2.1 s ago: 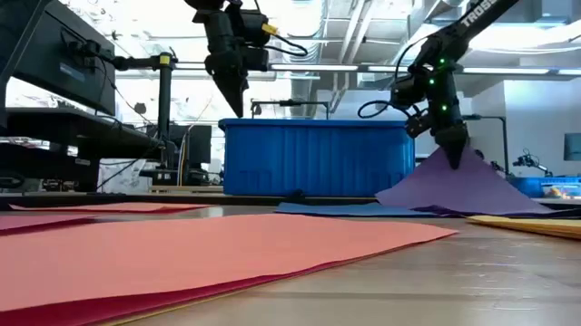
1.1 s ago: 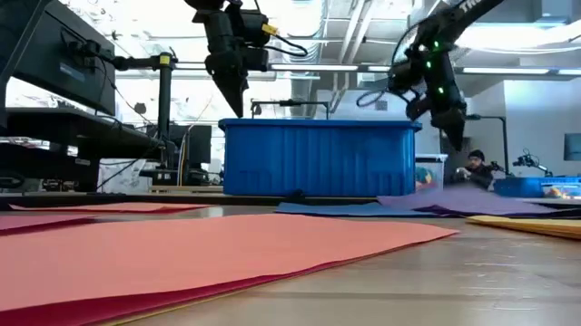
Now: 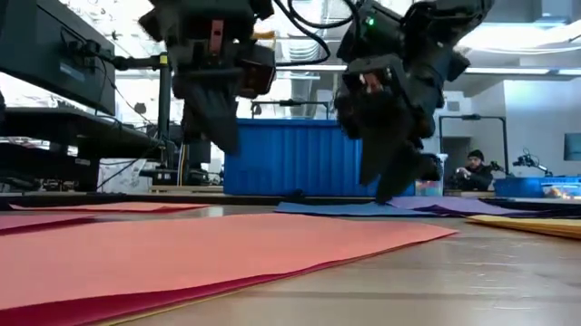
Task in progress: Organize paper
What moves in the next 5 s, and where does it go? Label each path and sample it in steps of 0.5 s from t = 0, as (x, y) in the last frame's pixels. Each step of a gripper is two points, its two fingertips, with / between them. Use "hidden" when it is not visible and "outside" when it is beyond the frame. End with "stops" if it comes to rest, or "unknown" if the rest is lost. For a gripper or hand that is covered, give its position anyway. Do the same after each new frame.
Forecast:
orange paper sheet: (177, 252) (172, 250) (177, 255) (182, 258) (188, 261) (210, 259) (215, 254) (205, 249) (209, 243) (241, 226) (258, 164)
red paper sheet: (174, 259) (171, 258) (177, 261) (182, 264) (188, 266) (209, 267) (210, 263) (194, 259) (189, 260) (183, 259) (180, 258)
yellow paper sheet: (177, 263) (174, 262) (180, 265) (185, 267) (191, 269) (210, 271) (210, 268) (194, 264) (189, 264) (184, 263) (182, 262)
left gripper: (232, 154)/(227, 151) (204, 204)/(200, 200) (216, 223)/(212, 219) (232, 227)/(227, 223) (234, 227)/(229, 223) (239, 228)/(233, 223) (242, 228)/(236, 224) (243, 228)/(236, 224) (243, 227)/(237, 223) (225, 226)/(221, 222) (169, 80)/(154, 81)
right gripper: (363, 185)/(379, 204) (354, 204)/(371, 222) (352, 203)/(368, 220) (356, 205)/(371, 220) (362, 208)/(377, 221) (366, 210)/(379, 221) (361, 202)/(375, 211) (350, 190)/(365, 196) (330, 190)/(347, 187) (325, 175)/(335, 172) (307, 97)/(314, 94)

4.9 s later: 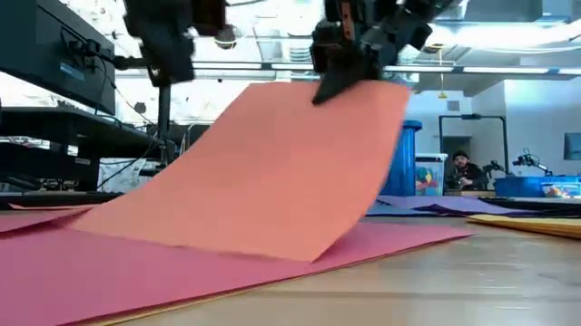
orange paper sheet: (268, 181) (218, 95) (182, 129) (177, 169) (177, 149) (206, 134) (206, 133) (206, 124) (199, 123) (178, 142) (142, 165)
left gripper: (178, 83)/(162, 85) (133, 67)/(123, 67) (125, 67)/(121, 66) (123, 73)/(118, 71) (161, 78)/(156, 74) (171, 85)/(162, 95) (182, 84)/(177, 85) (184, 76)/(167, 82) (191, 96)/(158, 91) (177, 117)/(172, 112) (151, 139)/(149, 135)
right gripper: (315, 103)/(323, 101) (273, 70)/(280, 70) (212, 90)/(220, 91) (195, 138)/(202, 138) (223, 106)/(230, 105) (238, 76)/(244, 75) (236, 72)/(242, 71) (239, 66)/(245, 65) (240, 71)/(246, 70) (255, 82)/(264, 93) (271, 96)/(279, 110)

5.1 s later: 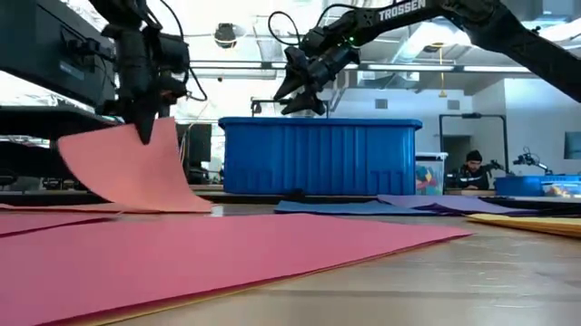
orange paper sheet: (134, 169) (124, 182) (114, 184) (118, 187) (127, 200) (132, 207) (129, 207) (123, 206) (118, 206) stops
left gripper: (146, 144)/(144, 139) (131, 168)/(131, 163) (125, 170)/(125, 165) (133, 168)/(133, 164) (129, 158)/(133, 154) (126, 142)/(130, 138) (124, 124)/(126, 121) (124, 120)/(126, 118) (128, 120)/(130, 118) (167, 157)/(169, 155) (206, 195)/(208, 192)
right gripper: (274, 99)/(281, 113) (273, 99)/(280, 114) (267, 98)/(275, 113) (263, 105)/(270, 119) (253, 147)/(261, 155) (241, 187)/(248, 190) (225, 208)/(229, 209) (210, 196)/(215, 198) (203, 169)/(210, 171) (265, 102)/(271, 103) (326, 34)/(332, 35)

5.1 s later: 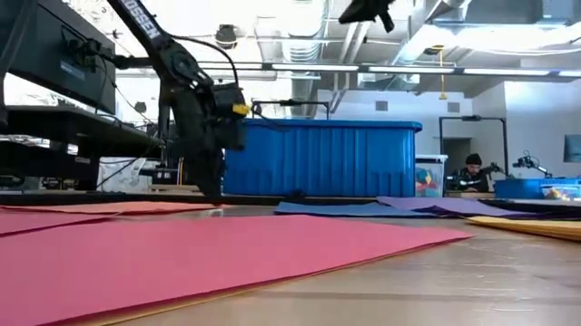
left gripper: (214, 202)/(216, 199) (209, 210)/(211, 207) (202, 209)/(203, 206) (197, 199)/(200, 196) (176, 200)/(179, 197) (148, 200)/(152, 196) (141, 209)/(145, 206) (147, 208)/(149, 205) (158, 184)/(161, 181) (179, 151)/(179, 148) (192, 143)/(187, 140)
right gripper: (339, 21)/(344, 22) (340, 29)/(345, 30) (340, 30)/(345, 31) (341, 32)/(346, 33) (343, 36)/(348, 37) (347, 41)/(352, 42) (348, 43)/(353, 43) (349, 43)/(353, 44) (349, 44)/(354, 45) (351, 71)/(356, 73) (352, 137)/(359, 146)

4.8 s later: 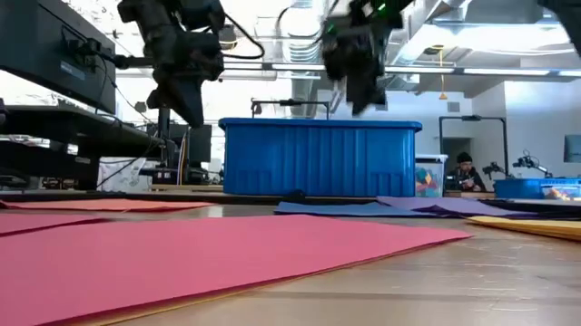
red paper sheet: (180, 258) (180, 258) (197, 261) (231, 252) (241, 245) (211, 263) (216, 263) (223, 260) (253, 244) (232, 255) (214, 260)
yellow paper sheet: (182, 262) (182, 262) (197, 265) (227, 257) (236, 251) (210, 266) (214, 266) (221, 264) (247, 250) (228, 259) (212, 264)
left gripper: (199, 128)/(195, 125) (181, 167)/(175, 163) (198, 204)/(193, 200) (210, 226)/(204, 222) (210, 226)/(204, 222) (213, 226)/(207, 222) (220, 226)/(215, 221) (223, 225)/(218, 221) (223, 225)/(218, 221) (223, 225)/(218, 221) (241, 201)/(235, 197)
right gripper: (353, 110)/(358, 114) (350, 176)/(362, 193) (348, 200)/(363, 210) (343, 198)/(358, 199) (335, 124)/(354, 134) (342, 111)/(357, 136) (330, 182)/(347, 192) (320, 210)/(340, 212) (311, 167)/(335, 172) (308, 125)/(325, 143) (350, 157)/(364, 170)

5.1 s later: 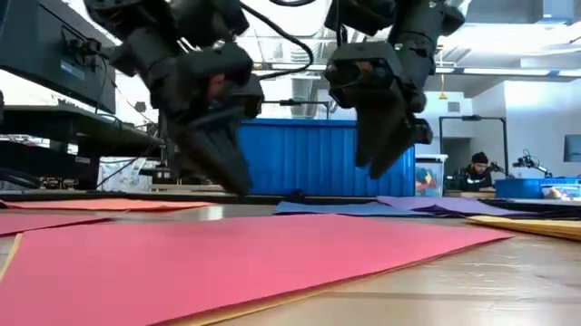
red paper sheet: (212, 260) (212, 260) (227, 255) (242, 251) (252, 248) (238, 253) (225, 257) (250, 246) (271, 229) (273, 229) (286, 225)
yellow paper sheet: (211, 264) (211, 264) (224, 260) (237, 256) (245, 254) (234, 258) (223, 261) (245, 251) (265, 234) (269, 233) (281, 229)
left gripper: (245, 195)/(240, 191) (271, 189)/(266, 186) (274, 201)/(270, 197) (278, 212)/(273, 208) (281, 221)/(276, 216) stops
right gripper: (360, 166)/(374, 177) (343, 189)/(362, 199) (334, 165)/(353, 180) (324, 140)/(343, 161) (318, 129)/(338, 152) (326, 169)/(346, 183) (333, 210)/(355, 215) (331, 210)/(354, 210) (334, 163)/(352, 162) (337, 154)/(345, 158) (323, 144)/(330, 149)

